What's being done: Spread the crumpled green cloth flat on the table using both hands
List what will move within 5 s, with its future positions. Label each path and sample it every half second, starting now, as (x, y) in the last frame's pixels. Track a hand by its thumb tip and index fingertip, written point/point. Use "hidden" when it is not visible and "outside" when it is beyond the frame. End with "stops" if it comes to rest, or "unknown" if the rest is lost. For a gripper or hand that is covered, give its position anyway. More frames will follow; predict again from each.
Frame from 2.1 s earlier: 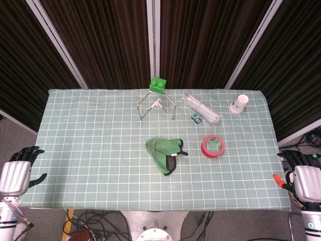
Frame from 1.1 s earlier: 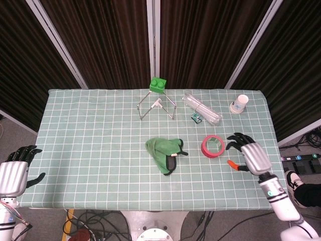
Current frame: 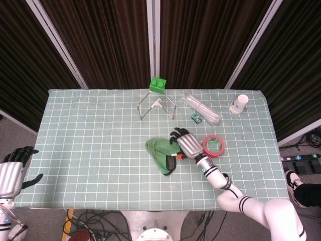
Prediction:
green cloth with black trim: (165, 154) (164, 153) (164, 152) (164, 150) (164, 146) (148, 132) (141, 128) (141, 131) (138, 132) (136, 132) (135, 132)
left robot hand: (43, 174)/(39, 151) (43, 175)/(39, 152) (44, 174)/(40, 151) (59, 165)/(55, 143) (90, 149)/(88, 128) (108, 143)/(106, 125) (115, 137)/(112, 130) (119, 139)/(116, 133) (124, 145)/(120, 135) (126, 145)/(123, 136) (128, 147)/(123, 137)
right robot hand: (177, 156)/(171, 143) (174, 153)/(170, 143) (176, 149)/(172, 143) (173, 141)/(169, 137) (163, 127)/(158, 123) (149, 119)/(143, 110) (133, 118)/(127, 110) (120, 124)/(115, 116) (113, 126)/(108, 117) (111, 127)/(106, 117) (118, 126)/(112, 117)

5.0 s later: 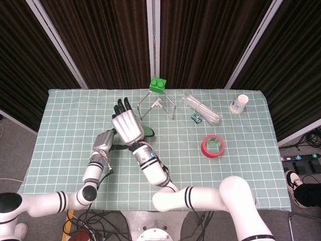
green cloth with black trim: (134, 132) (135, 138) (135, 139) (136, 138) (145, 134) (143, 131) (136, 119) (138, 131) (137, 133) (135, 122) (136, 128)
left robot hand: (128, 147)/(123, 137) (126, 149)/(124, 141) (126, 151)/(125, 146) (123, 150)/(122, 146) (117, 145)/(116, 139) (107, 128)/(104, 124) (99, 113)/(95, 109) (103, 132)/(99, 129) (105, 137)/(100, 135) (101, 121)/(96, 119) (104, 137)/(100, 133)
right robot hand: (119, 126)/(113, 116) (132, 124)/(128, 112) (136, 124)/(132, 112) (142, 124)/(138, 113) (157, 126)/(155, 118) (166, 125)/(163, 117) (167, 115)/(162, 108) (169, 130)/(164, 123) (169, 132)/(165, 126) (162, 117)/(159, 110) (163, 129)/(159, 124)

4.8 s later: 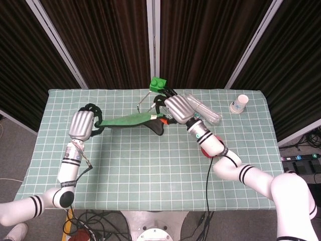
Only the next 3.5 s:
green cloth with black trim: (135, 122) (137, 137) (139, 147) (142, 153) (145, 159) (148, 163) stops
left robot hand: (103, 128)/(98, 124) (105, 150)/(102, 147) (108, 166)/(107, 162) (111, 176)/(113, 165) (115, 183)/(118, 162) (111, 179)/(113, 157) (86, 166)/(87, 145) (62, 162)/(57, 140)
right robot hand: (161, 119)/(158, 113) (166, 144)/(162, 139) (170, 160)/(165, 155) (174, 170)/(168, 166) (176, 181)/(171, 175) (182, 184)/(177, 165) (216, 170)/(211, 142) (253, 159)/(254, 134)

